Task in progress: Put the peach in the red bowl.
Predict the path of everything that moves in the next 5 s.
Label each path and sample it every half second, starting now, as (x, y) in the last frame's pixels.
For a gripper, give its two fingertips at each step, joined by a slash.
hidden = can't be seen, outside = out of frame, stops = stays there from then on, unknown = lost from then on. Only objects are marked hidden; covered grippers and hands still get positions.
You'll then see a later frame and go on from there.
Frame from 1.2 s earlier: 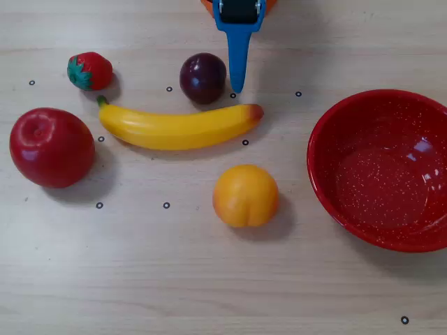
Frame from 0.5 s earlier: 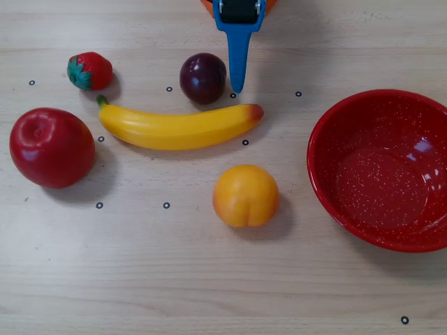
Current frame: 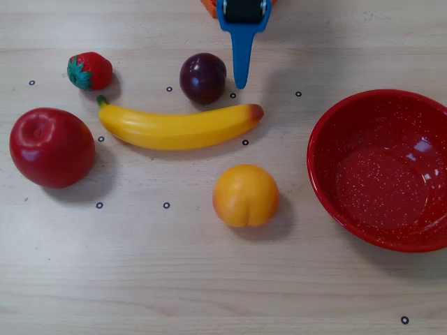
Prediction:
blue robot gripper: (240, 87)/(240, 86) (241, 104)/(241, 101) (243, 154)/(242, 137) (248, 212)/(244, 166) (251, 242)/(244, 173) (252, 258)/(246, 179) (251, 257)/(246, 181) (250, 251)/(246, 182) (249, 246)/(246, 182) (248, 243)/(244, 184) (254, 233)/(249, 175)

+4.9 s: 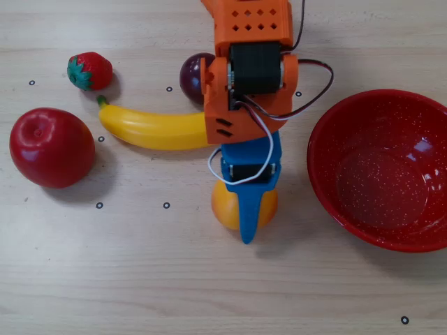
yellow-orange peach: (244, 200) (276, 153) (334, 103) (422, 106) (407, 165) (401, 175) stops
blue robot gripper: (247, 242)/(244, 184) (284, 197)/(270, 142) (347, 145)/(319, 100) (446, 138)/(396, 104) (441, 200)/(381, 155) (439, 205)/(373, 157) (419, 156)/(377, 126) (340, 78)/(329, 70) (269, 29)/(267, 27) (247, 38)/(245, 36) (244, 73)/(241, 71)

